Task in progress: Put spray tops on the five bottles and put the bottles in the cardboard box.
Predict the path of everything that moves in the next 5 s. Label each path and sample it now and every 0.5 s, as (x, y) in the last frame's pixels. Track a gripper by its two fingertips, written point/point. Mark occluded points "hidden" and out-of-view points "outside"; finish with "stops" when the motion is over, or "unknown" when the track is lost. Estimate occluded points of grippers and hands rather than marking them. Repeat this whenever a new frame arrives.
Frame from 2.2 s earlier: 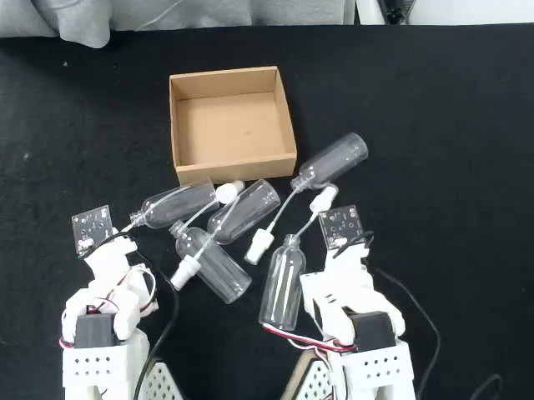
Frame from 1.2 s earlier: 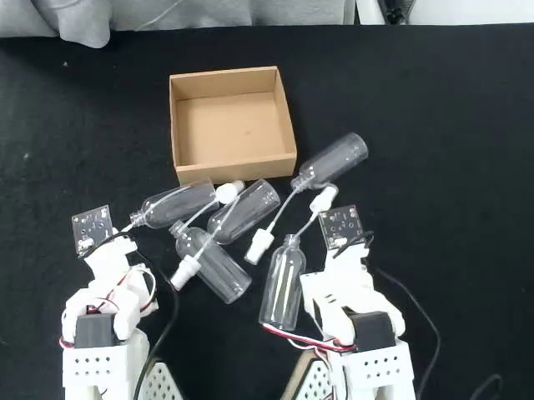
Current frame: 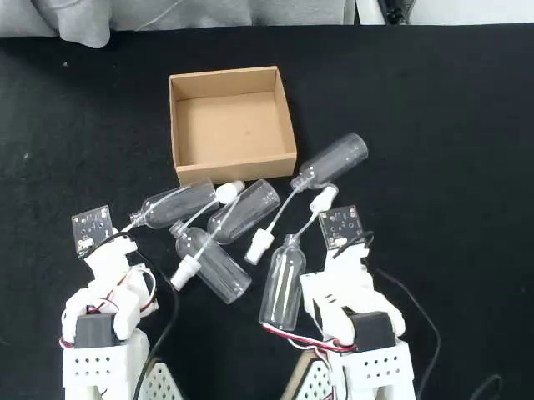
right gripper: (330, 260)/(336, 259) (330, 260)/(336, 259) (330, 260)/(336, 259) (330, 260)/(336, 259) (330, 260)/(336, 259) (331, 257)/(337, 256) (332, 250)/(338, 249) (331, 243)/(338, 241) (332, 233)/(339, 231) (337, 212)/(344, 210) (340, 179)/(347, 177)

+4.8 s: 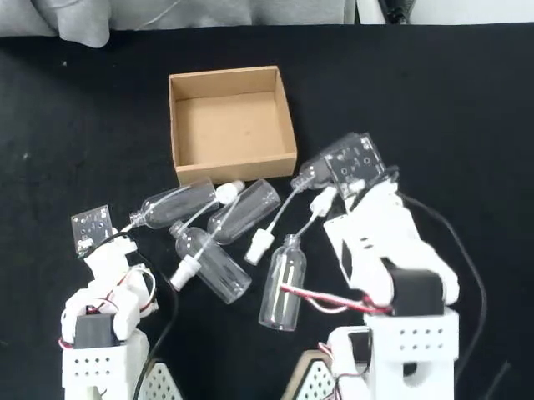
clear plastic bottle: (331, 162) (331, 162) (331, 162) (331, 162) (331, 162) (331, 162) (336, 179) (340, 196) (345, 212) (347, 222) (350, 229)
clear plastic bottle: (283, 284) (283, 284) (283, 284) (283, 284) (283, 284) (283, 284) (284, 286) (285, 287) (286, 289) (287, 292) (287, 294)
white spray top with tube: (275, 223) (275, 223) (275, 223) (275, 223) (275, 223) (275, 223) (278, 226) (281, 228) (285, 231) (289, 240) (293, 248)
white spray top with tube: (308, 224) (308, 224) (308, 224) (308, 224) (308, 224) (308, 224) (315, 232) (322, 241) (329, 249) (333, 257) (337, 263)
right gripper: (340, 193)/(347, 191) (340, 158)/(346, 156) (339, 138)/(347, 136) (337, 137)/(350, 134) (336, 137)/(354, 132) (335, 136)/(357, 130) (340, 154)/(360, 148) (345, 173)/(363, 167) (350, 191)/(365, 185) (351, 201)/(367, 194) (353, 208)/(368, 201)

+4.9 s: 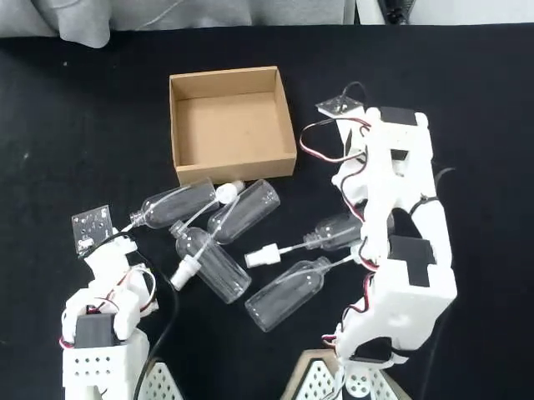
clear plastic bottle: (350, 229) (349, 229) (349, 228) (349, 227) (349, 227) (349, 227) (348, 222) (348, 218) (352, 216) (354, 205) (348, 192)
white spray top with tube: (293, 248) (293, 248) (293, 248) (293, 248) (293, 248) (293, 248) (291, 240) (289, 237) (286, 231) (280, 220) (276, 205)
white spray top with tube: (337, 263) (337, 263) (337, 263) (337, 263) (337, 263) (337, 263) (337, 263) (338, 265) (342, 273) stops
white spray top with tube: (214, 202) (214, 202) (214, 202) (214, 202) (214, 202) (214, 202) (214, 202) (214, 202) (213, 202) (212, 200) (209, 190)
right gripper: (353, 208)/(368, 202) (354, 207)/(369, 197) (356, 206)/(370, 192) (357, 205)/(370, 187) (353, 223)/(364, 193) (350, 242)/(357, 199) (351, 243)/(354, 201) (351, 238)/(351, 200) (354, 233)/(354, 200) (350, 221)/(358, 189) (339, 208)/(357, 179)

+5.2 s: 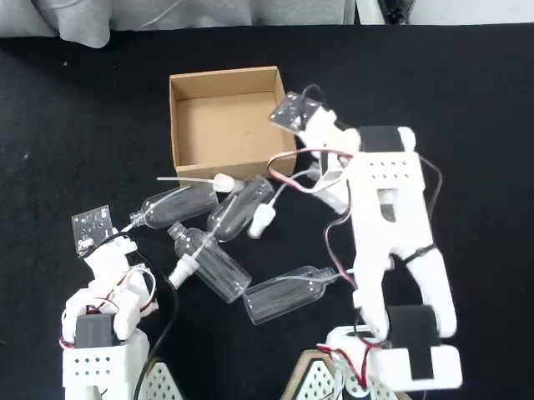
clear plastic bottle: (340, 187) (309, 197) (282, 193) (289, 196) (296, 198) (306, 198) (323, 191) (329, 188) stops
white spray top with tube: (275, 198) (255, 198) (174, 202) (175, 194) (177, 186) (178, 180) stops
left gripper: (122, 268)/(117, 270) (122, 268)/(117, 270) (122, 268)/(117, 270) (122, 268)/(117, 270) (122, 268)/(117, 270) (122, 268)/(117, 270) (122, 268)/(117, 270) (123, 266)/(118, 268) (127, 254)/(121, 257) (128, 241)/(123, 244) (122, 225)/(116, 228)
right gripper: (330, 201)/(353, 175) (295, 210)/(322, 186) (264, 202)/(295, 181) (271, 202)/(303, 183) (278, 201)/(310, 184) (287, 198)/(321, 185) (303, 187)/(340, 181) (309, 183)/(346, 179) stops

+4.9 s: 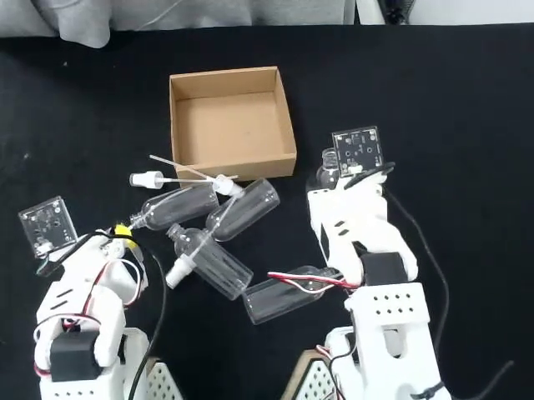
clear plastic bottle: (240, 212) (240, 212) (240, 212) (240, 212) (240, 212) (240, 212) (241, 212) (242, 213) (244, 217) (250, 224) (251, 226)
white spray top with tube: (178, 180) (178, 180) (178, 180) (178, 180) (178, 180) (178, 180) (178, 180) (178, 182) (179, 187) (182, 193) (184, 198)
white spray top with tube: (204, 177) (204, 177) (204, 177) (204, 177) (204, 177) (204, 177) (205, 176) (207, 177) (211, 182) (214, 190) (213, 194)
left gripper: (122, 227)/(116, 230) (123, 220)/(117, 220) (129, 214)/(123, 211) (136, 198)/(126, 192) (136, 191)/(119, 176) (134, 190)/(114, 164) (133, 191)/(117, 163) (136, 192)/(124, 165) (140, 194)/(133, 170) (144, 197)/(142, 175) (147, 198)/(148, 179)

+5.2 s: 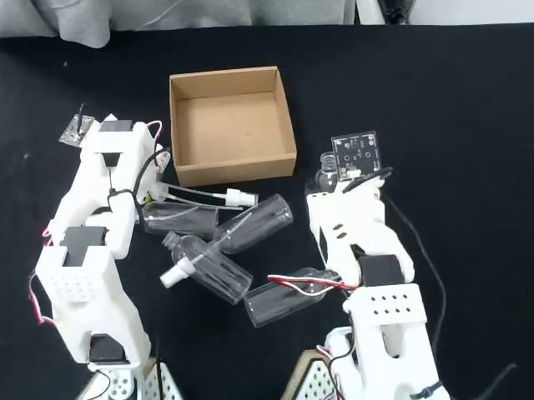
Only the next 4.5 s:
clear plastic bottle: (329, 191) (329, 191) (329, 191) (325, 193) (319, 194) (308, 197) (300, 202) hidden hidden hidden
white spray top with tube: (184, 200) (172, 193) (165, 185) (158, 184) (151, 179) (155, 176) (154, 174) (152, 173) (156, 177) (164, 186)
left gripper: (147, 198)/(149, 181) (133, 193)/(139, 174) (127, 182)/(133, 165) (115, 172)/(121, 156) (95, 159)/(101, 142) (90, 157)/(96, 141) (88, 155)/(93, 140) (86, 155)/(92, 139) (92, 160)/(98, 144) (99, 166)/(106, 150)
right gripper: (309, 186)/(346, 182) (309, 186)/(346, 182) (309, 186)/(346, 182) (304, 189)/(341, 184) (298, 190)/(335, 183) (287, 195)/(323, 184) (273, 207)/(307, 192) (255, 224)/(286, 203) (243, 236)/(272, 212) (241, 241)/(269, 216)

